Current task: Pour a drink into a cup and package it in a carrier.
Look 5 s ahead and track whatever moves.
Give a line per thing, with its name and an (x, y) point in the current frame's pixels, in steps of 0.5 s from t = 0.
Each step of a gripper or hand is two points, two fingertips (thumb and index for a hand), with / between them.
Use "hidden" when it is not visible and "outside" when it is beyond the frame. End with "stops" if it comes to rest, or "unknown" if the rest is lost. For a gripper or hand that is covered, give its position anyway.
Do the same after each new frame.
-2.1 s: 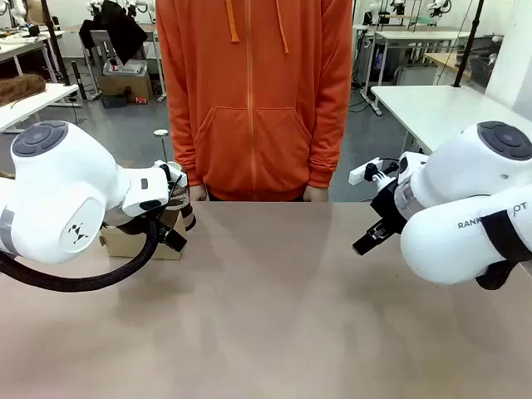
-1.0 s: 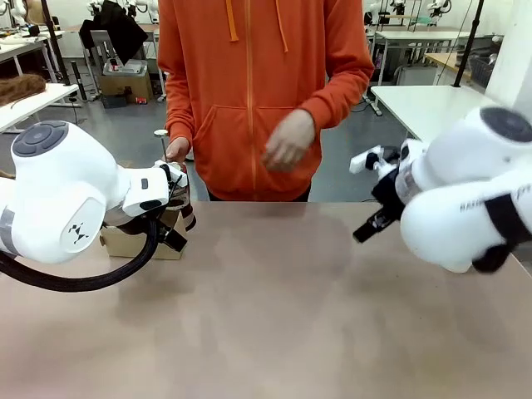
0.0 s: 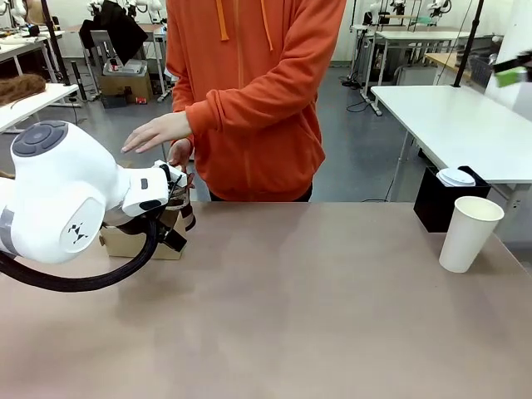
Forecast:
white paper cup: (469, 234) (469, 234) (469, 234) (469, 234) (469, 234) (469, 234) (469, 234) (468, 234) (467, 234) (463, 228) (448, 199)
glass French press: (172, 198) (172, 198) (172, 198) (172, 198) (172, 198) (172, 198) (172, 198) (172, 198) (172, 194) (170, 168) (161, 118)
hand on the left: (170, 163)/(177, 173) (170, 163)/(177, 173) (170, 163)/(178, 173) (170, 163)/(178, 173) (170, 163)/(178, 173) (170, 163)/(178, 173) (170, 165)/(178, 175) (170, 166)/(178, 176) (167, 164)/(173, 173) (153, 136)/(150, 148) (141, 81)/(137, 96)
hand on the right: (143, 145)/(121, 150) (145, 150)/(125, 154) (147, 155)/(128, 158) (148, 158)/(129, 161) (147, 158)/(128, 161) (147, 158)/(128, 162) (150, 162)/(131, 165) (148, 156)/(135, 166) (146, 148)/(137, 165) (141, 123)/(136, 145) (131, 76)/(128, 95)
robot's right gripper: (497, 75)/(502, 83) (520, 144)/outside (517, 147)/outside (526, 160)/outside (522, 198)/(530, 223) (500, 219)/(508, 242) (478, 225)/(483, 245) (464, 223)/(468, 242) (451, 223)/(454, 238) (451, 223)/(454, 237) (433, 188)/(431, 199)

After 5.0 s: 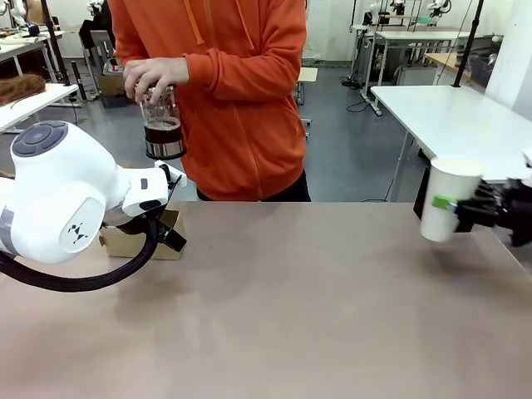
white paper cup: (448, 199) (369, 180) (338, 185) (336, 192) stops
glass French press: (161, 118) (172, 115) (216, 122) (271, 134) (297, 143) (299, 144) (301, 143) (303, 143) (307, 144) (301, 146) (294, 149)
hand on the left: (141, 81)/(137, 96) (153, 82)/(152, 95) (199, 93)/(199, 106) (258, 107)/(255, 119) (292, 114)/(286, 125) (308, 116)/(300, 125) (316, 115)/(307, 124) (322, 115)/(314, 124) (329, 116)/(320, 125) (314, 117)/(307, 128) (295, 118)/(289, 131)
hand on the right: (131, 76)/(128, 95) (146, 69)/(143, 88) (196, 74)/(199, 89) (258, 86)/(270, 97) (296, 100)/(317, 116) (313, 110)/(335, 131) (321, 114)/(340, 138) (327, 116)/(346, 143) (332, 120)/(349, 149) (316, 116)/(331, 141) (293, 111)/(308, 131)
robot's right gripper: (433, 188)/(431, 199) (353, 168)/(343, 175) (329, 178)/(318, 186) (329, 184)/(319, 192) stops

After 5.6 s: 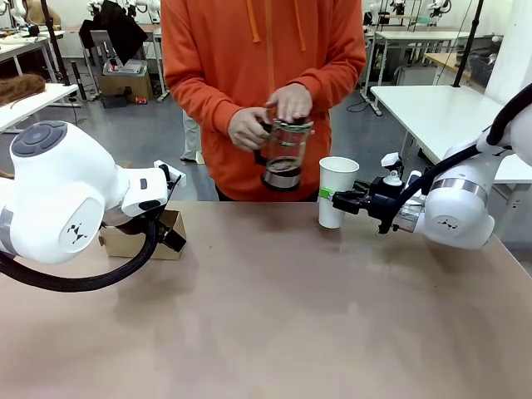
glass French press: (284, 153) (241, 166) (197, 178) (154, 191) stops
white plastic lid: hidden hidden hidden hidden hidden hidden hidden (391, 109) (369, 136) (346, 163) (341, 168)
hand on the left: (271, 120)/(268, 135) (232, 133)/(232, 146) (192, 146)/(196, 157) (153, 159)/(160, 169) (195, 198)/(187, 205) (217, 198)/(211, 207) (259, 189)/(259, 200) (303, 177)/(305, 212) (312, 179)/(314, 211) (321, 181)/(322, 210) (295, 187)/(294, 210)
hand on the right: (267, 105)/(281, 119) (243, 117)/(252, 132) (220, 130)/(223, 145) (196, 142)/(194, 158) (328, 172)/(333, 181) (404, 153)/(416, 162) (430, 149)/(449, 159) (375, 94)/(396, 116) (350, 126)/(367, 145) (325, 158)/(338, 173) (321, 166)/(331, 179)

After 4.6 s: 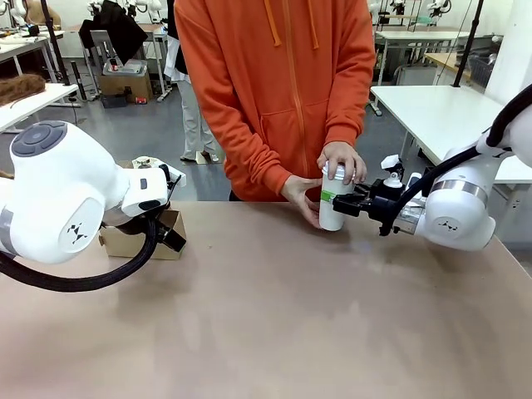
white paper cup: (337, 196) (337, 196) (337, 195) (337, 195) (350, 142) (366, 109) stops
glass French press: (154, 191) (154, 191) (154, 191) (154, 191) (154, 191) (161, 190) (215, 180) (308, 149) (374, 116) (414, 96) (414, 105)
white plastic lid: (342, 169) (341, 168) (341, 168) (341, 167) (356, 107) (375, 67) (380, 62) stops
hand on the left: (322, 181)/(324, 209) (288, 188)/(287, 210) (253, 195)/(249, 210) (218, 201)/(211, 210) (175, 173)/(179, 183) (158, 155)/(169, 164) (205, 148)/(201, 162) (295, 130)/(292, 141) (357, 104)/(355, 115) outside outside
hand on the right: (320, 165)/(332, 179) (322, 167)/(331, 179) (323, 169)/(331, 180) (325, 171)/(331, 180) (333, 185)/(338, 192) (335, 195)/(336, 201) (325, 179)/(322, 187) (319, 160)/(320, 167) outside outside outside
robot's left gripper: (182, 249)/(154, 231) (182, 249)/(154, 231) (182, 249)/(154, 231) (182, 249)/(154, 231) (182, 249)/(154, 231) (182, 249)/(154, 231) (182, 249)/(154, 231) (182, 249)/(154, 231) (175, 225)/(144, 209) (146, 148)/(105, 142) (148, 161)/(109, 159)
robot's right gripper: (331, 186)/(320, 194) (331, 185)/(320, 193) (330, 185)/(320, 193) (330, 185)/(320, 193) (340, 127)/(331, 135) (358, 95)/(350, 102) stops

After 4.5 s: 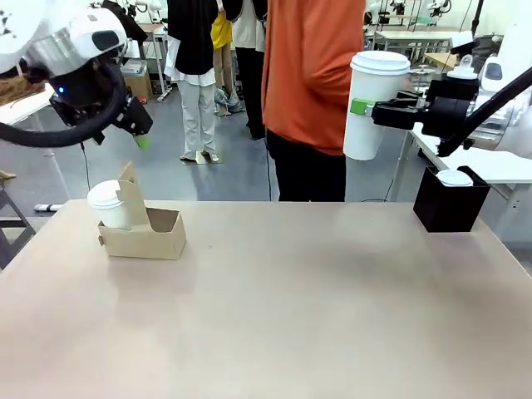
glass French press: (414, 96) (414, 105) (413, 113) (413, 115) (414, 115) (416, 116) hidden hidden hidden hidden hidden
cardboard cup carrier: (143, 224) (143, 224) (143, 224) (142, 224) (141, 224) (139, 219) (156, 207) (211, 235) (248, 281) (256, 294) (256, 294)
short white lidded cup: (116, 214) (116, 214) (116, 214) (115, 214) (113, 214) (111, 208) (124, 194) (178, 220) (219, 265) (228, 281) (229, 281)
robot's left gripper: (146, 148)/(105, 142) (148, 161)/(109, 159) (139, 177)/(133, 177) (137, 179)/(125, 178) (132, 179)/(131, 179) (129, 174)/(129, 174) (133, 142)/(132, 142) (204, 173)/(203, 173) (255, 227)/(254, 227) (256, 246)/(256, 246) (265, 243)/(252, 242)

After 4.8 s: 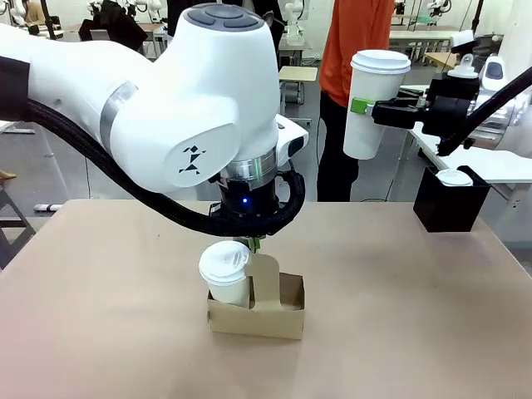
white paper cup: (371, 106) (364, 121) (357, 137) (340, 181) (327, 201) (321, 211) (306, 234) (298, 248) (293, 257) (291, 267) (290, 276)
white plastic lid: (381, 62) (372, 80) (362, 98) (347, 147) (333, 170) (328, 178) (312, 199) (302, 213) (294, 225) (291, 237) (291, 250)
hand on the left: outside outside (303, 117)/(299, 121) (263, 120)/(259, 123) (248, 121)/(245, 125) (249, 124)/(246, 128) (251, 129)/(248, 134) (242, 143)/(240, 148) (227, 161)/(225, 167) (230, 173)/(229, 178) (241, 182)/(240, 188)
hand on the right: outside outside outside (325, 116)/(327, 121) (316, 120)/(318, 125) (316, 130)/(319, 135) (327, 139)/(329, 144) (321, 147)/(323, 152) (310, 156)/(311, 162) (321, 170)/(322, 176) (340, 188)/(340, 194)
robot's left gripper: (259, 243)/(258, 243) (278, 238)/(242, 237) (271, 199)/(224, 193) (196, 157)/(168, 146) (169, 166)/(150, 152) (154, 179)/(141, 163) (124, 226)/(122, 202) (110, 235)/(113, 210) stops
robot's right gripper: (359, 96)/(350, 104) (359, 97)/(350, 105) (342, 128)/(340, 137) (318, 176)/(329, 195) (307, 190)/(318, 210) (295, 196)/(312, 217) (279, 223)/(300, 244) (272, 243)/(291, 263) (268, 247)/(285, 267) (267, 267)/(284, 287) (268, 271)/(289, 296)

